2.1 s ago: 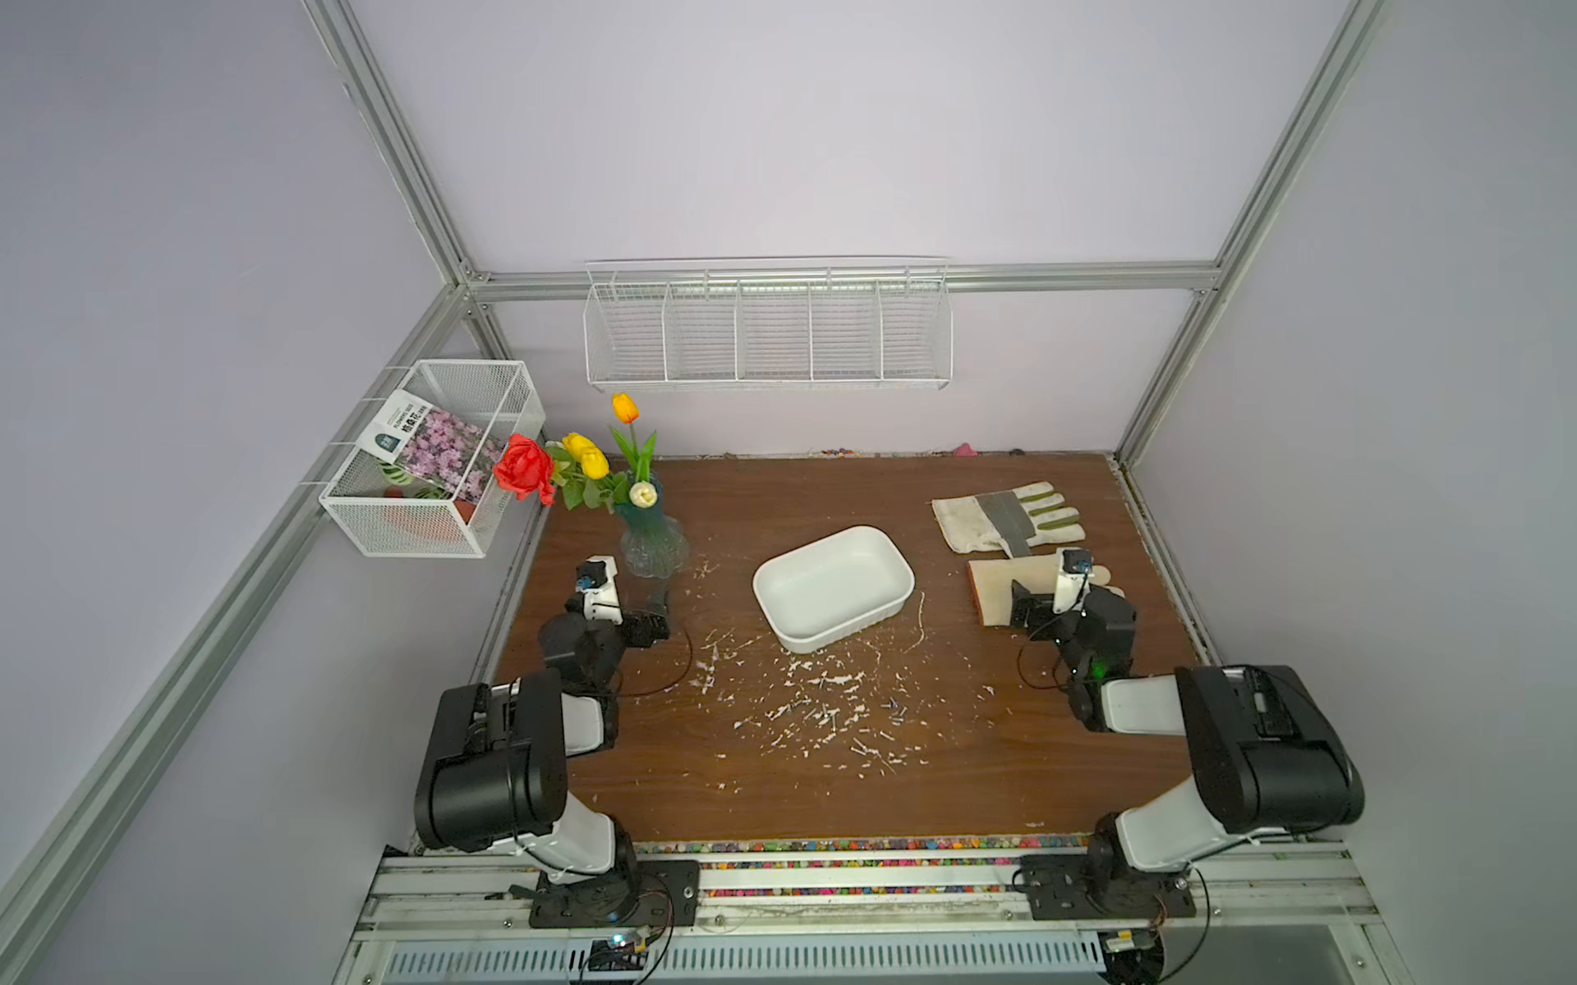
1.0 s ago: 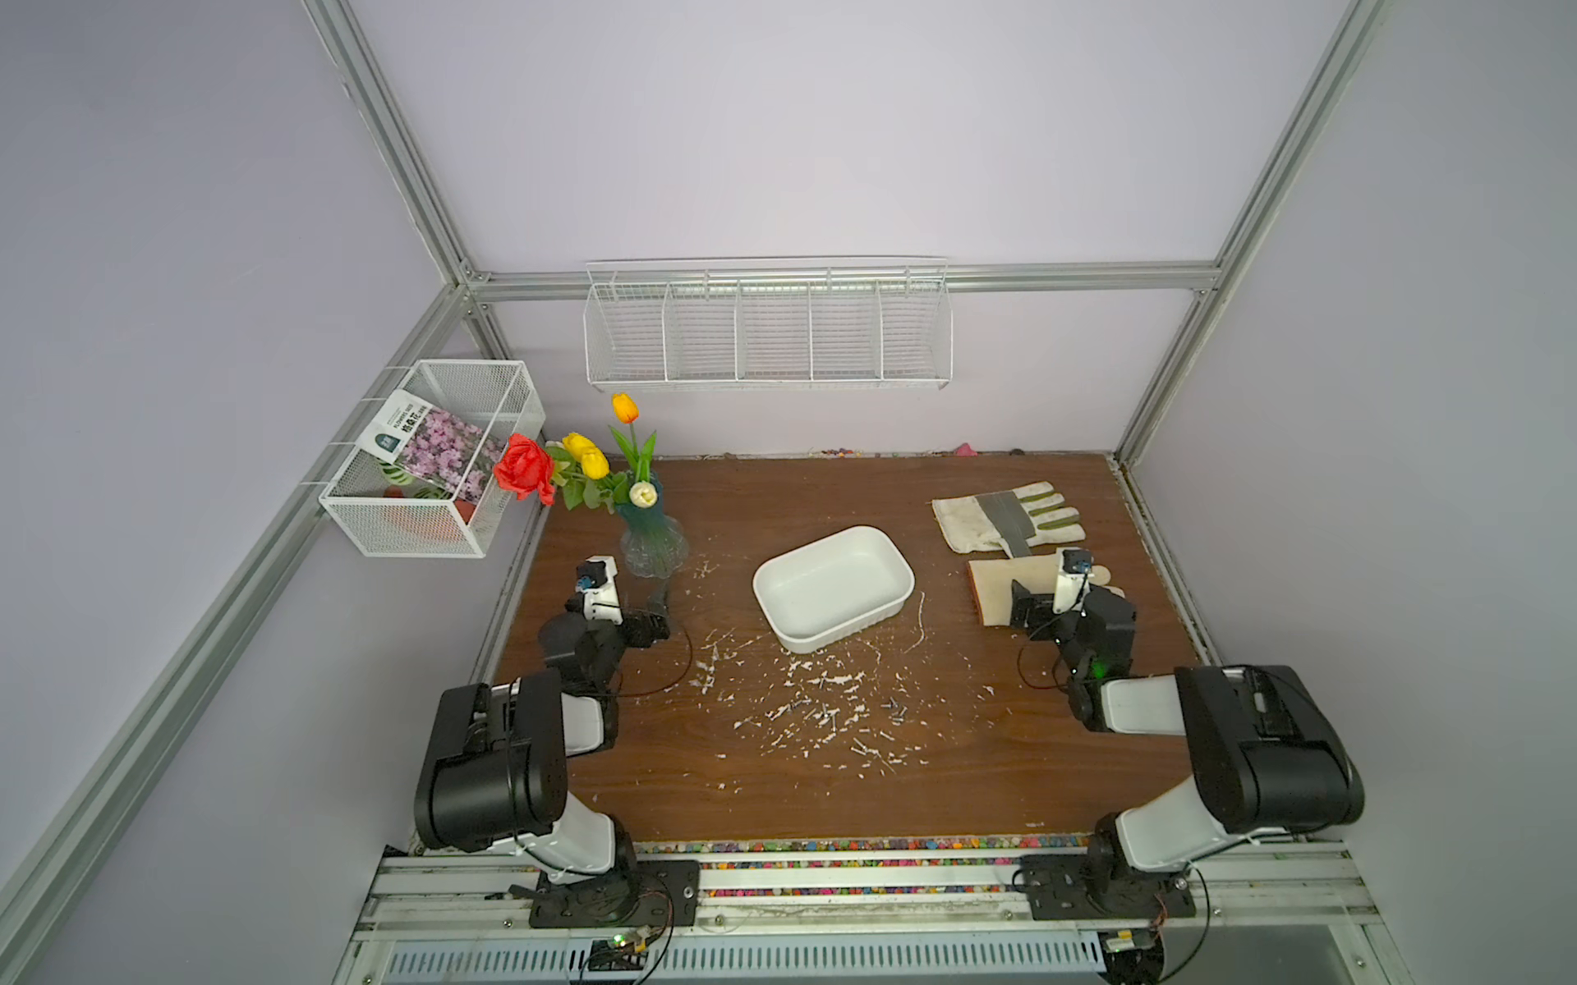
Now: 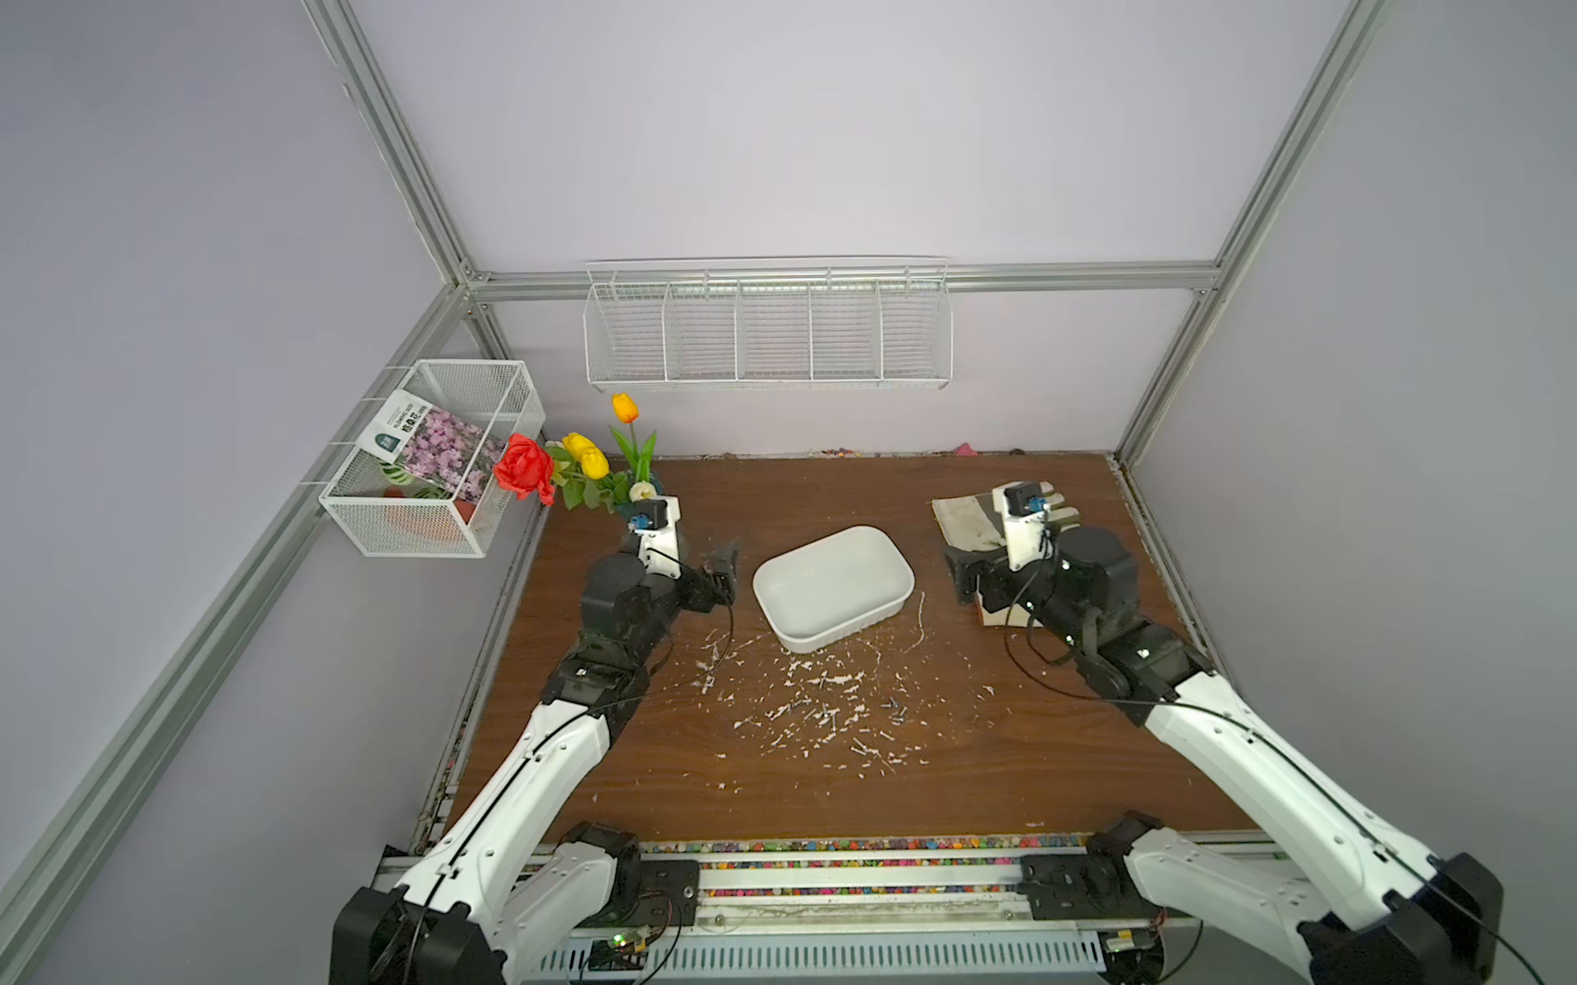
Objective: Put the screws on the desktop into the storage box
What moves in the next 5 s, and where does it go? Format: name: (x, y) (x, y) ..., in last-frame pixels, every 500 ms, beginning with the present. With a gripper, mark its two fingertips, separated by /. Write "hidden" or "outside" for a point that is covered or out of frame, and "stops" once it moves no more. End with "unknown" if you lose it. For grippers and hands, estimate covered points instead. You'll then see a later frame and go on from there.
left gripper: (719, 544)/(737, 539) (756, 569)/(771, 564) (774, 660)/(779, 645) (778, 665)/(783, 650) stops
right gripper: (944, 549)/(959, 547) (897, 628)/(912, 621) (904, 677)/(917, 689) (898, 687)/(911, 700) (892, 697)/(906, 711) (887, 707)/(902, 722) (887, 710)/(902, 725) (887, 714)/(902, 729) (889, 719)/(900, 730) stops

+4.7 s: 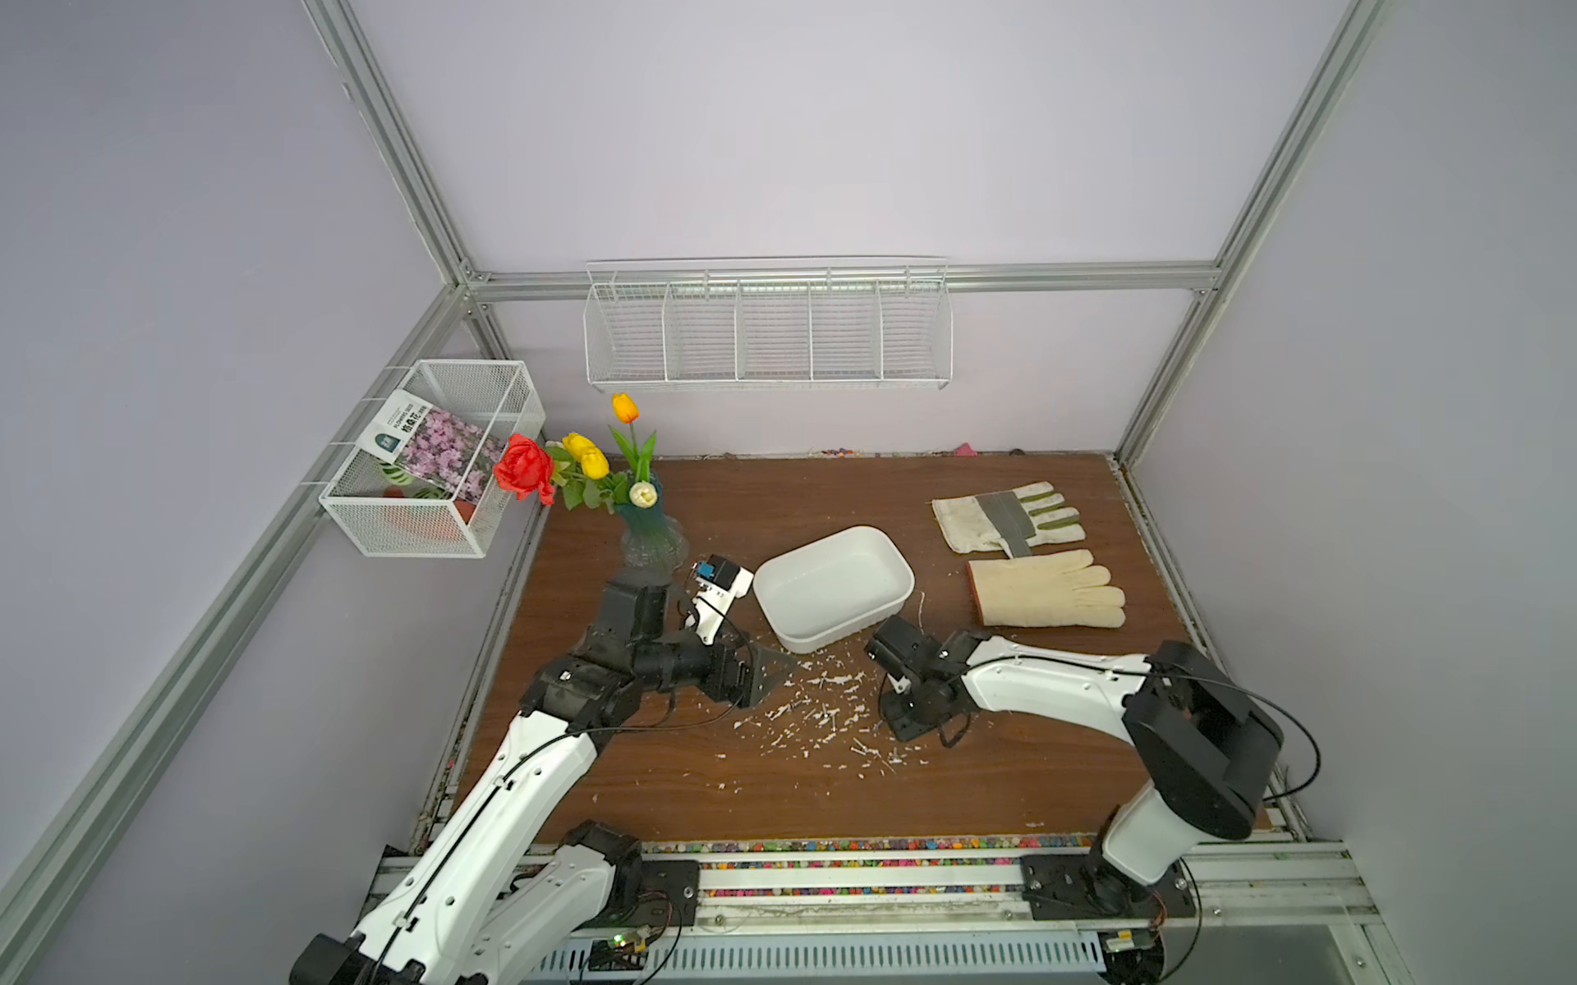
right gripper: (892, 726)/(899, 734) (895, 726)/(906, 737) (893, 734)/(906, 747) (887, 746)/(901, 760) (882, 750)/(896, 764) (878, 750)/(892, 763) (878, 752)/(890, 764) (879, 753)/(891, 765) (882, 754)/(895, 766) (888, 754)/(901, 767) (893, 754)/(908, 768)

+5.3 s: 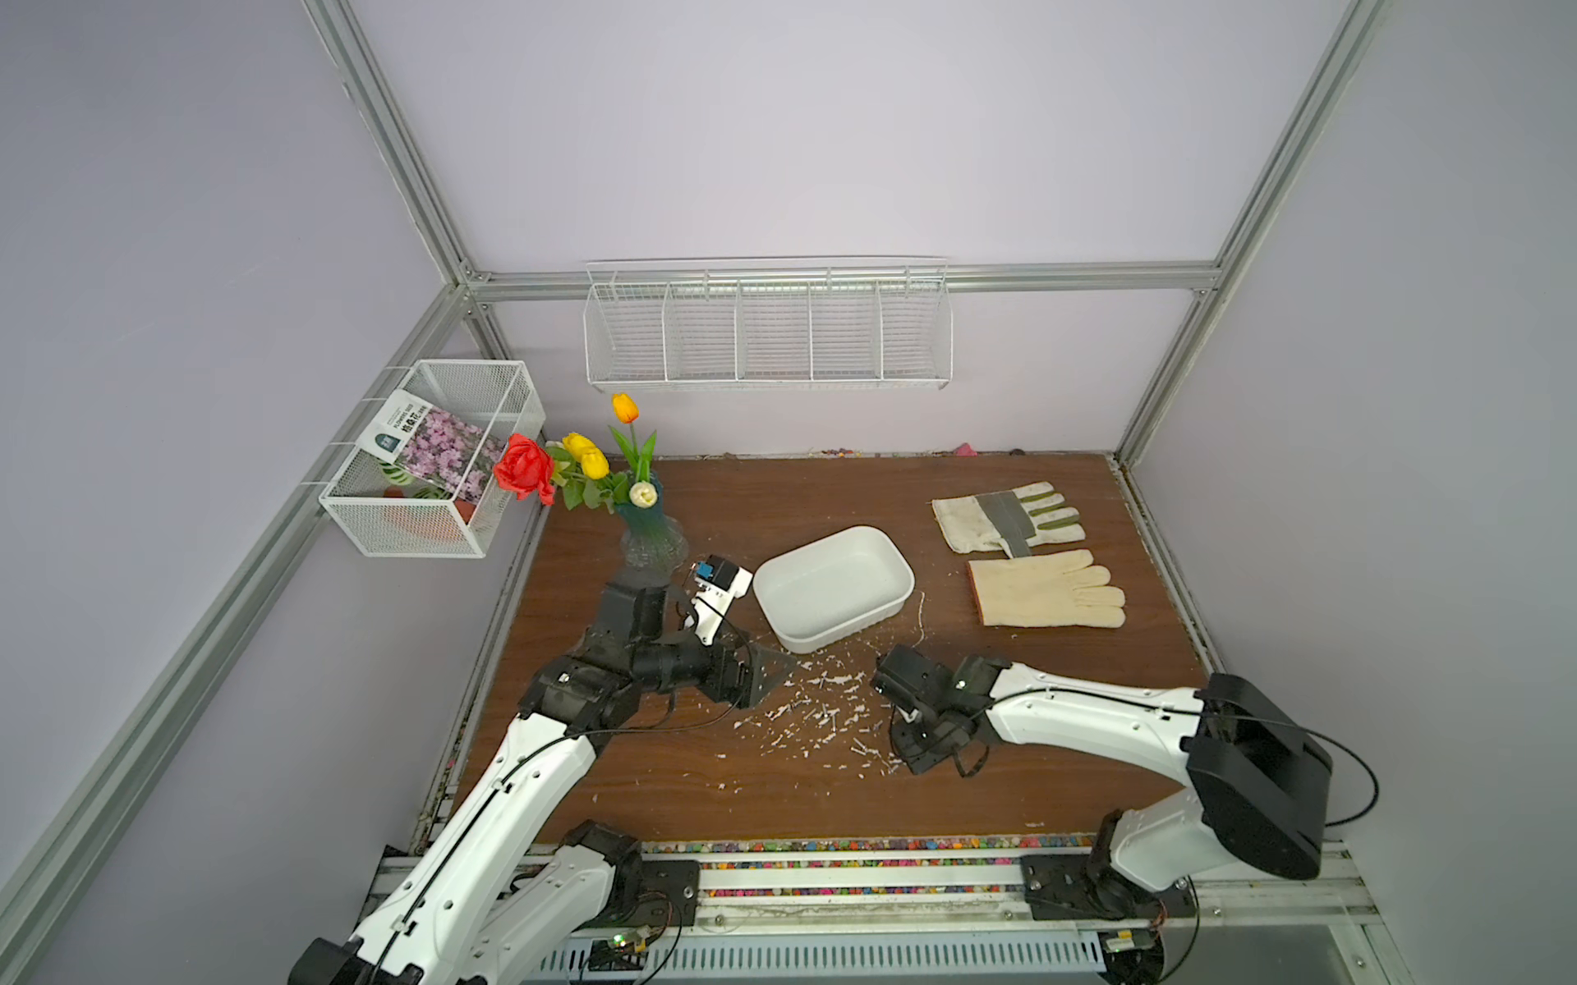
right gripper: (897, 754)/(912, 768) (885, 761)/(899, 776) (882, 761)/(897, 776) (879, 761)/(894, 776) (878, 762)/(891, 775) (879, 765)/(888, 774) (880, 765)/(887, 773) (880, 752)/(888, 759) (880, 694)/(887, 701) (867, 642)/(875, 650) (855, 591)/(862, 598)

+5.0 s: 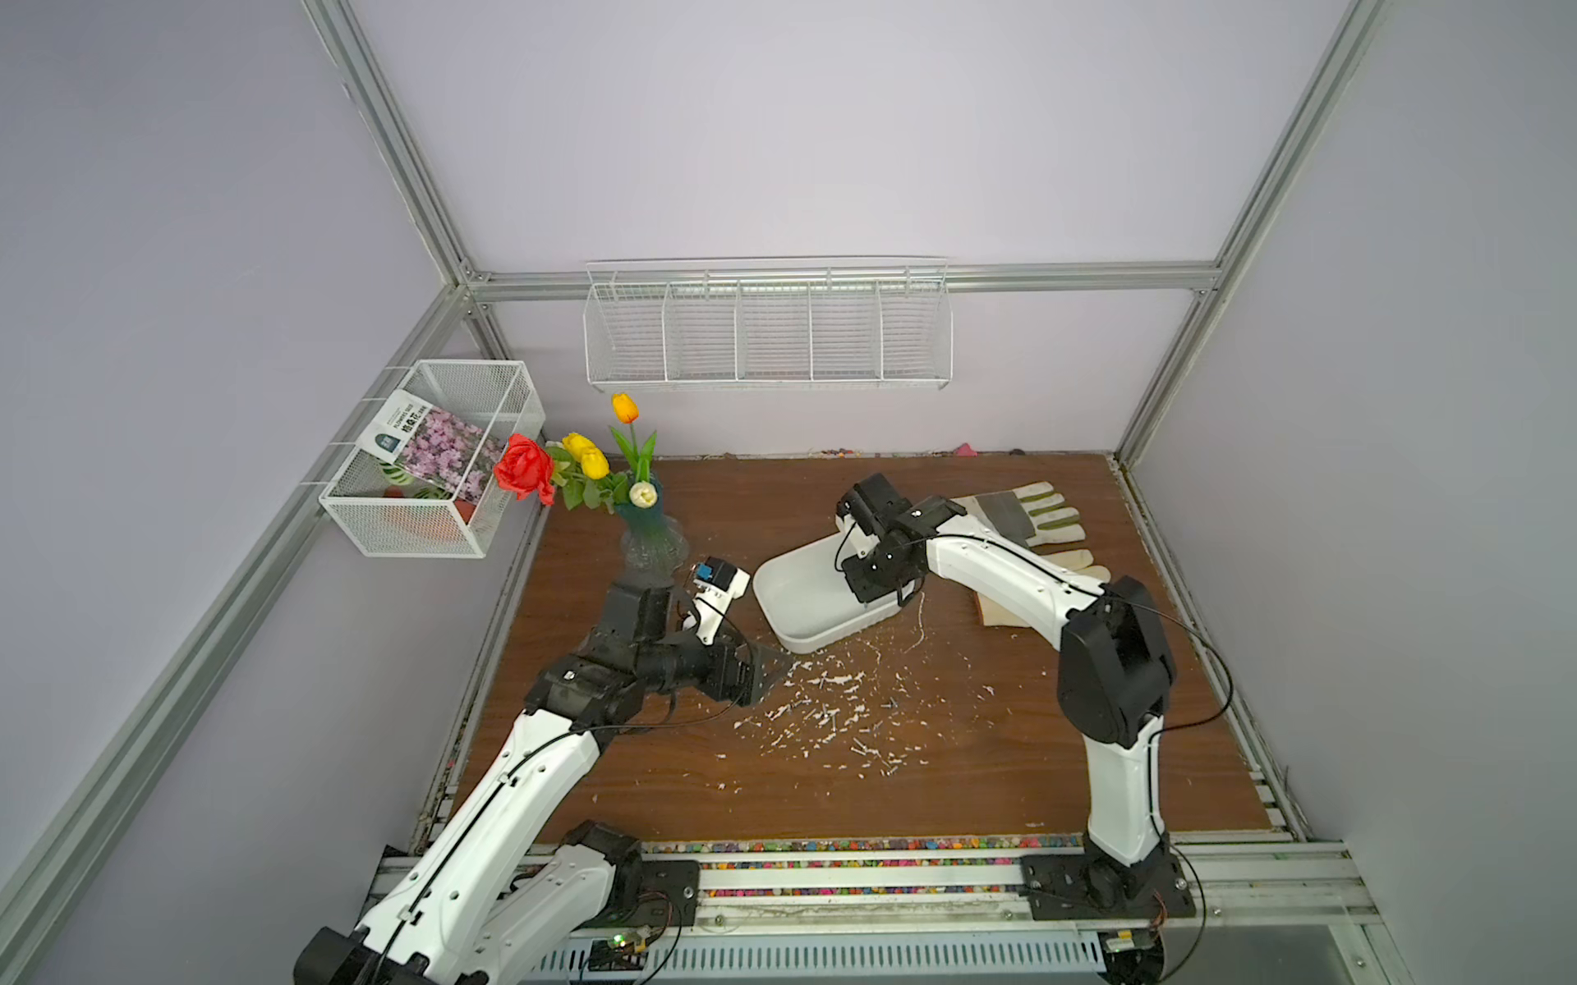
left gripper: (786, 675)/(791, 657) (790, 680)/(797, 663) (795, 685)/(803, 668) (799, 692)/(809, 675) (800, 705)/(810, 689) (797, 710)/(807, 695) stops
right gripper: (855, 591)/(862, 598) (867, 611)/(877, 619) (880, 631)/(891, 641) (890, 648)/(902, 658) stops

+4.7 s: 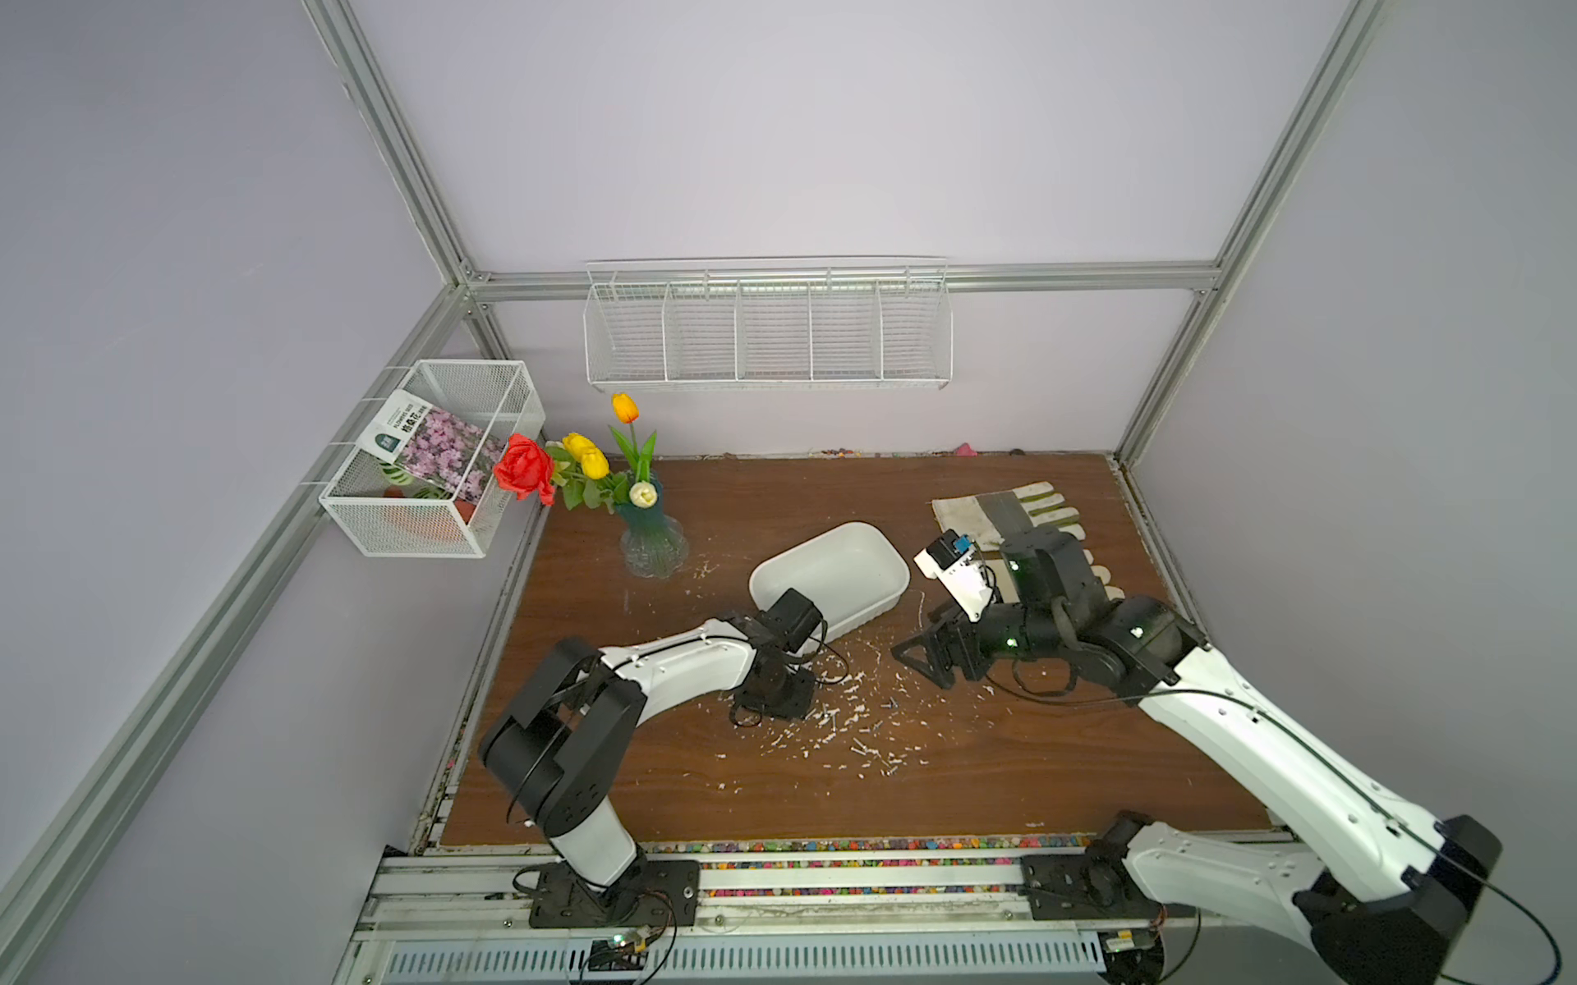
left gripper: (798, 712)/(803, 707) (798, 703)/(803, 698) (805, 653)/(810, 648) (811, 610)/(817, 601) (804, 629)/(813, 611) (797, 664)/(803, 646) (799, 685)/(804, 668) stops
right gripper: (890, 650)/(902, 660) (890, 650)/(902, 660) (891, 649)/(903, 659) (892, 647)/(904, 657) (893, 647)/(905, 658) (892, 665)/(906, 678) (889, 685)/(903, 700) (886, 692)/(901, 706) stops

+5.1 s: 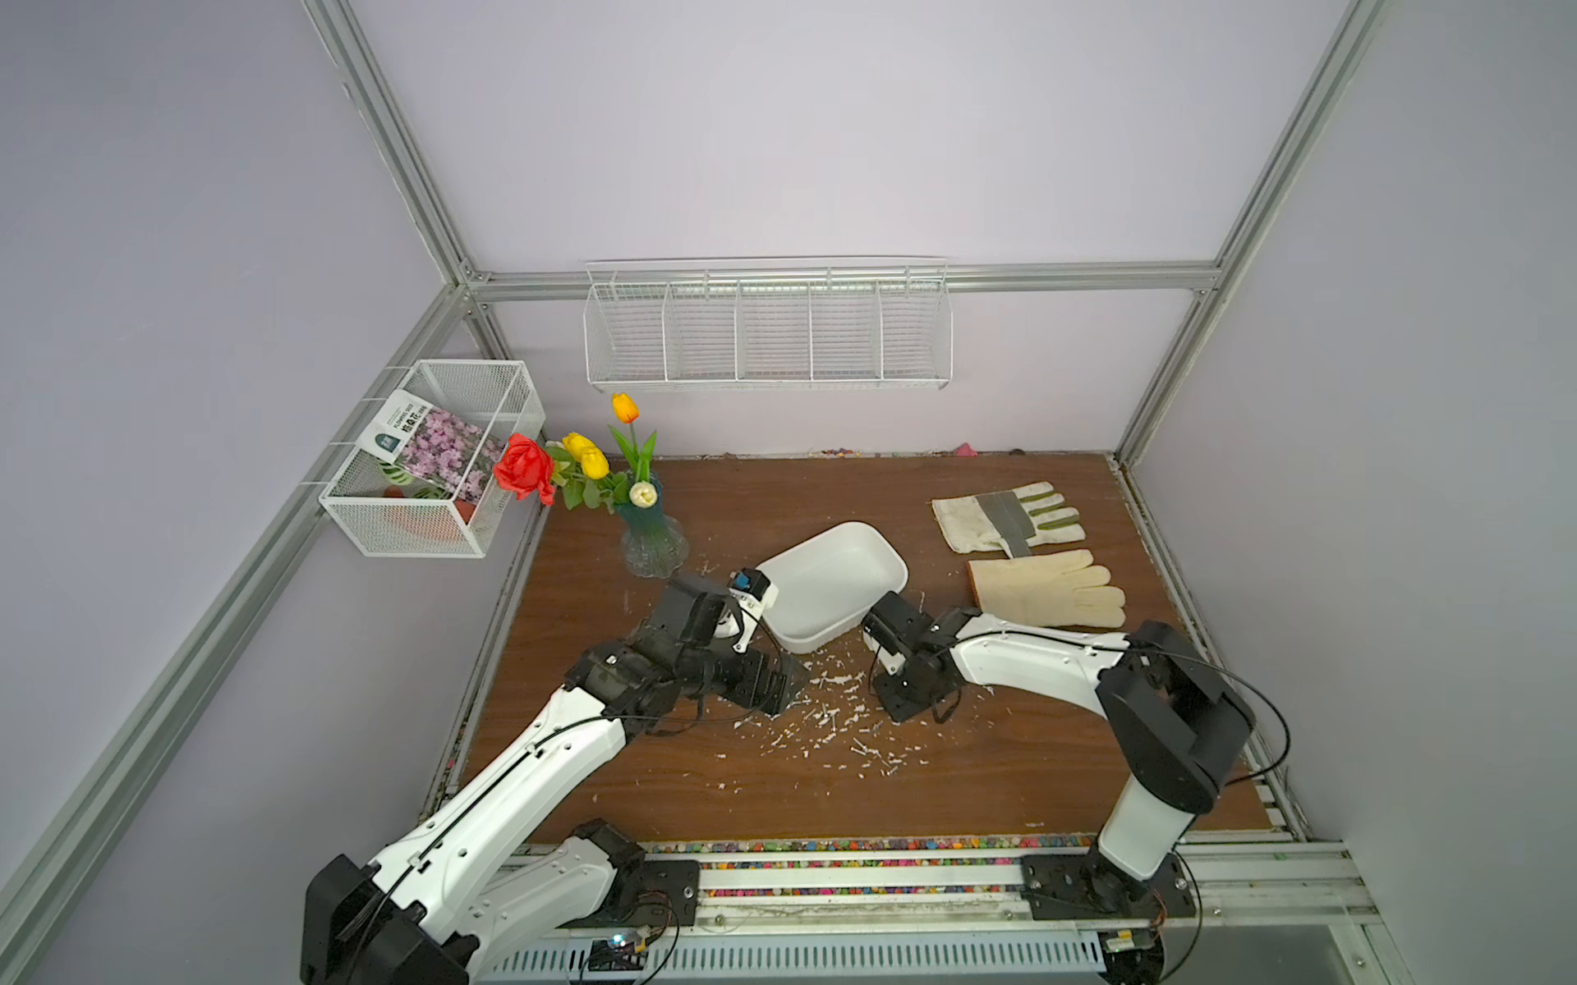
right gripper: (882, 702)/(897, 717) (882, 704)/(894, 717) (882, 709)/(890, 717) (882, 709)/(889, 717) (880, 711)/(888, 718) (874, 697)/(882, 705) (854, 657)/(862, 665) (834, 617)/(842, 625) (867, 647)/(878, 659) (880, 672)/(894, 685) (880, 672)/(894, 685)

